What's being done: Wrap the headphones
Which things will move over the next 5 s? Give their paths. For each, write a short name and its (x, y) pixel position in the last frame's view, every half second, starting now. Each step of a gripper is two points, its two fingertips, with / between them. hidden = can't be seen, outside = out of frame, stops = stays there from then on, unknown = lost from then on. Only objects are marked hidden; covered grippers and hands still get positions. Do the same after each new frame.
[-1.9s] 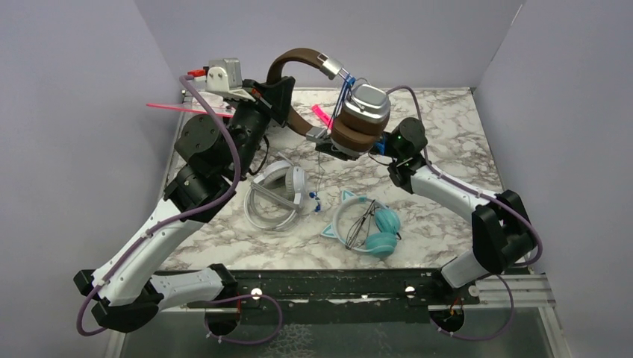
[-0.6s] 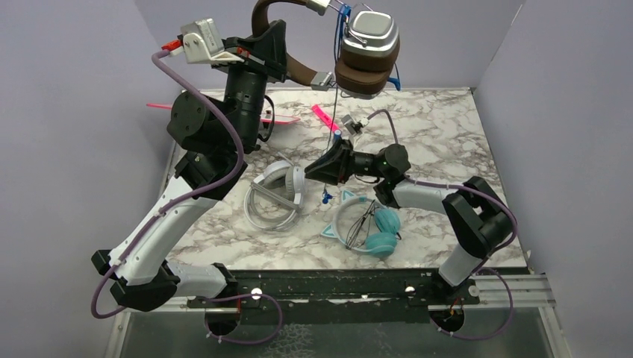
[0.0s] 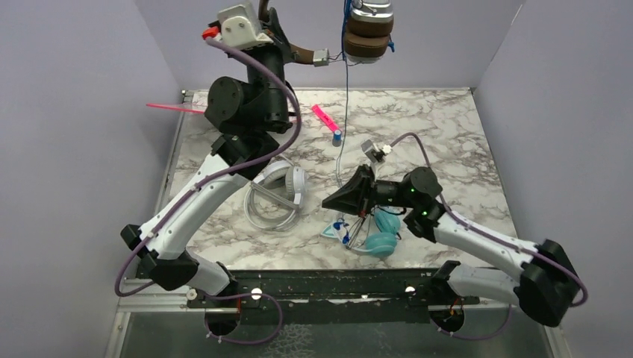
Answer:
brown and silver headphones with blue cable: (334, 26) (326, 52) (334, 79) (313, 141) (307, 166) (317, 120) (330, 113) (336, 152) (326, 183) (317, 193) (319, 194)
robot's left gripper: (270, 8)/(270, 8) (273, 48)/(273, 48) (284, 71)/(284, 71) (278, 122)/(278, 122) (277, 138)/(277, 138) (283, 115)/(283, 115) (291, 113)/(291, 113) (314, 145)/(314, 145) (290, 159)/(290, 159) (286, 166)/(286, 166) (289, 166)/(289, 166)
robot's right gripper: (323, 201)/(323, 201) (347, 222)/(347, 222) (354, 209)/(354, 209) (365, 145)/(365, 145) (339, 127)/(340, 127) (337, 179)/(337, 178) (359, 201)/(359, 201) (332, 153)/(332, 153) (331, 109)/(331, 108) (364, 108)/(364, 107) (385, 112)/(385, 112)

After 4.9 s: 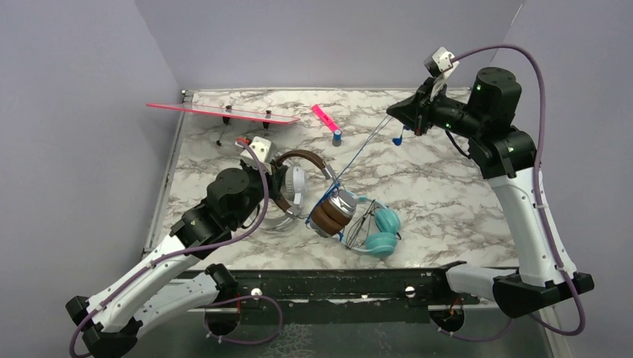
brown and silver headphones with blue cable: (316, 195) (330, 190) (312, 179) (293, 170) (289, 156) (320, 110) (338, 84) (341, 121) (341, 159) (333, 177) (338, 170)
robot's left gripper: (287, 166)/(287, 166) (306, 154)/(306, 154) (293, 120)/(293, 120) (261, 126)/(261, 126) (254, 111)/(254, 111) (293, 75)/(293, 75) (291, 72)/(291, 72) (295, 98)/(295, 98) (305, 126)/(305, 126) (307, 149)/(307, 149) (306, 139)/(306, 139)
robot's right gripper: (388, 108)/(388, 108) (361, 152)/(361, 152) (368, 171)/(367, 171) (371, 154)/(371, 154) (370, 156)/(370, 156) (331, 156)/(331, 156) (319, 177)/(319, 177) (331, 170)/(331, 170) (325, 169)/(326, 168) (332, 178)/(332, 178) (376, 126)/(392, 119)

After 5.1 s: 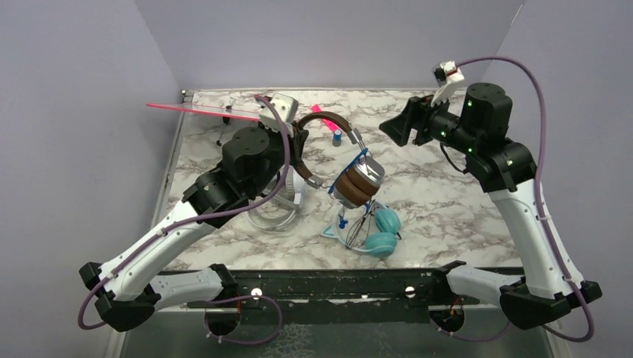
brown and silver headphones with blue cable: (340, 162) (335, 117) (334, 96) (334, 91) (334, 87) (323, 72) (352, 74) (346, 123) (332, 179) (328, 208) (332, 213)
robot's left gripper: (307, 131)/(307, 131) (290, 86)/(290, 86) (291, 70)/(291, 70) (291, 69)/(291, 69) (289, 64)/(289, 64) (277, 57)/(277, 57) (304, 67)/(304, 67) (298, 102)/(298, 102) (302, 139)/(302, 139) (317, 165)/(317, 165) (323, 170)/(323, 170)
robot's right gripper: (380, 125)/(398, 119) (364, 149)/(379, 140) (358, 162)/(359, 143) (346, 151)/(345, 135) (344, 148)/(342, 138) (329, 157)/(329, 157) (327, 167)/(327, 167) (349, 160)/(349, 160) (360, 188)/(360, 187) (365, 207)/(365, 206) (364, 206)/(364, 202)

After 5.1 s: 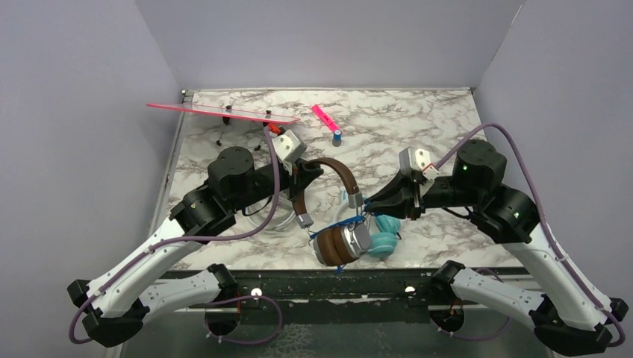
brown and silver headphones with blue cable: (332, 214) (341, 202) (342, 180) (339, 179) (335, 178) (334, 179) (334, 179) (337, 174) (351, 154) (409, 155) (429, 147)
robot's left gripper: (324, 170)/(324, 170) (325, 162)/(325, 162) (313, 154)/(313, 154) (304, 148)/(304, 148) (303, 146)/(303, 146) (304, 147)/(304, 147) (304, 148)/(304, 148) (302, 147)/(305, 148) (273, 146)/(304, 151) (254, 153)/(285, 158) (239, 163)/(268, 169)
robot's right gripper: (365, 206)/(365, 201) (369, 190)/(373, 179) (386, 165)/(408, 152) (354, 147)/(375, 130) (330, 155)/(341, 143) (328, 152)/(335, 145) (327, 155)/(334, 147) (330, 152)/(335, 147) (345, 132)/(354, 128) (406, 129)/(417, 127) (427, 134)/(435, 130)

